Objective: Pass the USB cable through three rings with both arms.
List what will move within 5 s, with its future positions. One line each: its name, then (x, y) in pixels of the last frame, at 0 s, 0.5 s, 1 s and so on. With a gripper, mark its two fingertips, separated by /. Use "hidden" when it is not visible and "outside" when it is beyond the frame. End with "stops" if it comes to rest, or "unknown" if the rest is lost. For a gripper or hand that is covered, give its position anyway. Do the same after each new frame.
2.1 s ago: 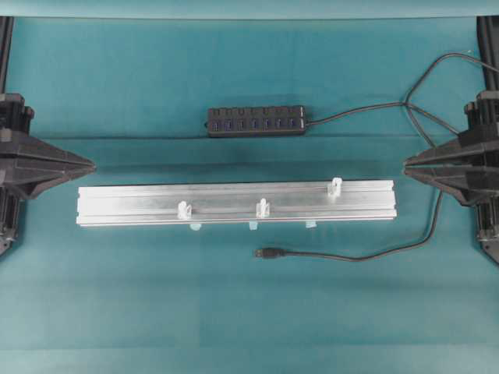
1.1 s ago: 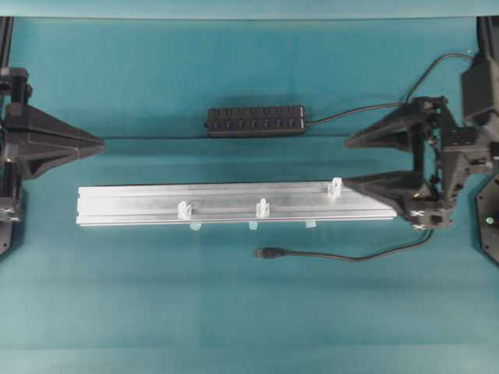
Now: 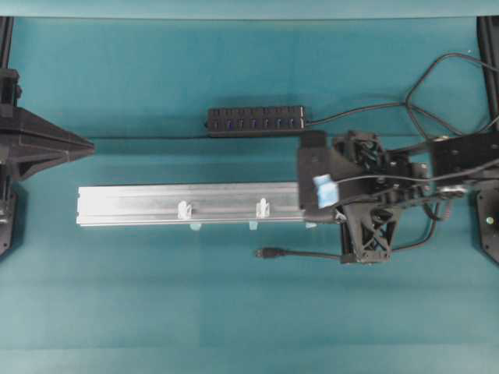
black USB cable: (427, 237) (427, 237) (427, 237) (427, 237) (427, 237) (427, 237) (427, 237) (427, 236) (427, 235) (435, 217) (445, 194)
robot's left gripper: (91, 144)/(91, 146) (92, 144)/(92, 146) (96, 147)/(96, 148) (97, 149)/(97, 151) (97, 153)/(97, 154) (97, 154)/(97, 156) (95, 153)/(95, 155) stops
robot's right gripper: (313, 213)/(313, 213) (318, 253)/(311, 201) (304, 259)/(300, 211) (289, 264)/(292, 220) (289, 271)/(291, 231) (294, 272)/(294, 232) (293, 269)/(292, 235) (292, 256)/(291, 249) (289, 249)/(288, 247) (291, 247)/(291, 245) (309, 226)/(309, 224)

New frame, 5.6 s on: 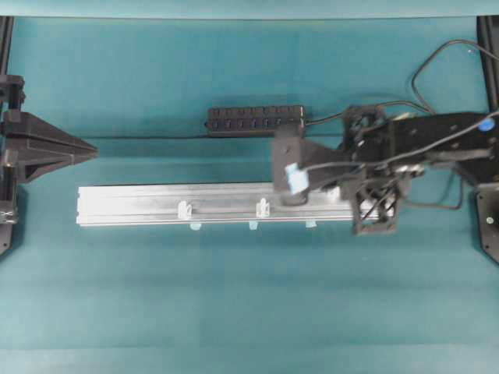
black USB cable: (456, 168) (463, 158) (468, 152) (467, 152) (466, 152) (464, 152) (462, 152) stops
robot's left gripper: (94, 148)/(94, 149) (95, 148)/(95, 150) (95, 148)/(95, 149) (97, 149)/(97, 150) (99, 150)/(99, 151) (112, 147)/(112, 148) (178, 142)/(178, 144) (236, 141)/(239, 161) (261, 131)/(271, 177) (276, 135)/(286, 180) (298, 149)/(306, 194)
robot's right gripper: (347, 183)/(347, 181) (390, 178)/(390, 176) (394, 190)/(394, 188) (382, 191)/(383, 190) (367, 190)/(367, 188) (351, 188)/(351, 186) (340, 189)/(340, 187) (344, 193)/(344, 191) (338, 190)/(338, 189) (338, 188)/(339, 186) (343, 189)/(343, 187)

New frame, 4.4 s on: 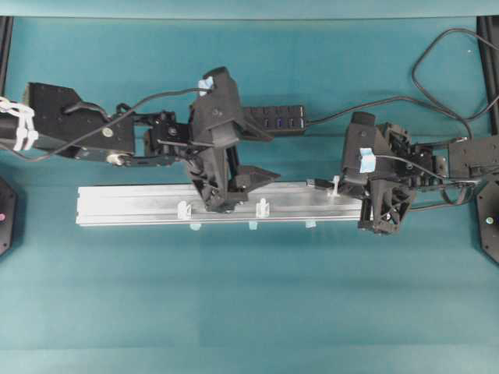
black USB cable: (458, 152) (458, 152) (458, 152) (458, 152) (458, 152) (458, 152) (458, 152) (456, 152) (449, 152) (444, 152) (444, 152)
robot's left gripper: (273, 134)/(283, 179) (294, 144)/(302, 189) (314, 158)/(322, 201) (323, 167)/(330, 209) (326, 169)/(333, 206) (329, 180)/(331, 192) (329, 181)/(331, 192) (320, 180)/(322, 191) (292, 169)/(295, 181) (292, 166)/(293, 179) (297, 165)/(298, 178)
robot's right gripper: (338, 189)/(338, 187) (342, 188)/(342, 187) (342, 188)/(343, 187) (342, 188)/(342, 187) (342, 188)/(342, 187) (342, 188)/(342, 186) (344, 189)/(344, 186) (345, 207)/(350, 171) (339, 203)/(346, 155) (315, 194)/(320, 144) (308, 195)/(313, 145)

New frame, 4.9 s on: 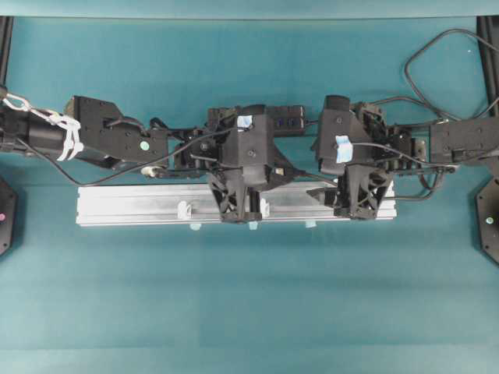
black USB cable: (444, 152) (444, 152) (446, 153) (447, 153) (449, 154) (445, 157) (441, 159) (436, 160) (430, 161) stops
robot's left gripper: (295, 166)/(295, 178) (301, 163)/(301, 176) (300, 164)/(300, 177) (300, 164)/(300, 177) (269, 146)/(271, 194) (236, 148)/(237, 196) (214, 154)/(218, 199) (210, 154)/(213, 199) (210, 154)/(213, 200) (224, 162)/(226, 205) (236, 182)/(237, 221)
robot's right gripper: (309, 195)/(313, 145) (306, 191)/(310, 147) (304, 173)/(304, 171) (304, 174)/(304, 172) (308, 189)/(308, 187) (309, 205)/(309, 204) (293, 208)/(293, 206) (280, 207)/(280, 205) (272, 208)/(272, 206) (267, 211)/(267, 209) (267, 211)/(268, 209)

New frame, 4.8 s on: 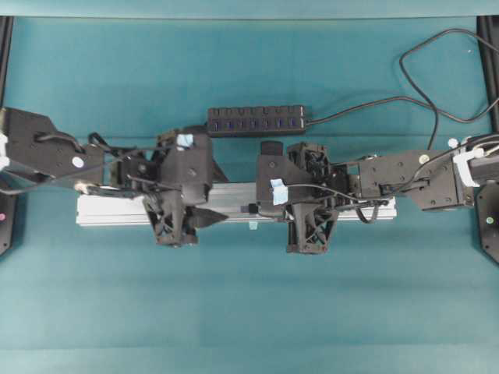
black USB cable: (427, 161) (427, 161) (427, 161) (427, 161) (427, 161) (425, 160) (415, 159) (405, 158) (401, 157) stops
robot's left gripper: (227, 177)/(228, 219) (245, 186)/(247, 222) (254, 192)/(256, 226) (260, 202)/(261, 214) (260, 201)/(261, 213) (258, 199)/(259, 211) (239, 203)/(240, 215) (233, 200)/(233, 212) (231, 185)/(232, 198) stops
robot's right gripper: (267, 210)/(267, 209) (268, 211)/(268, 209) (267, 211)/(267, 209) (268, 211)/(268, 209) (267, 211)/(267, 209) (272, 226)/(273, 191) (268, 226)/(271, 174) (255, 218)/(259, 166) (242, 219)/(246, 169) (240, 211)/(241, 188) (231, 199)/(231, 196)

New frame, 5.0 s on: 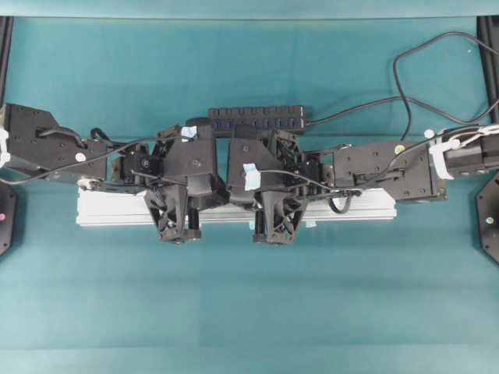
black USB cable: (398, 157) (398, 157) (395, 157) (390, 158) (383, 160) (378, 161) (372, 161) stops
robot's left gripper: (229, 187)/(230, 199) (229, 177)/(231, 205) (181, 169)/(182, 207) (125, 163)/(127, 201) (124, 165)/(125, 202) (119, 167)/(120, 204) (113, 172)/(115, 208) (133, 177)/(135, 212) (159, 190)/(162, 223) (162, 192)/(165, 224) (165, 193)/(168, 225)
robot's right gripper: (231, 199)/(231, 196) (233, 199)/(234, 197) (228, 199)/(228, 196) (219, 206)/(219, 204) (212, 212)/(212, 210) (205, 209)/(205, 207) (191, 207)/(191, 205) (188, 208)/(189, 206) stops

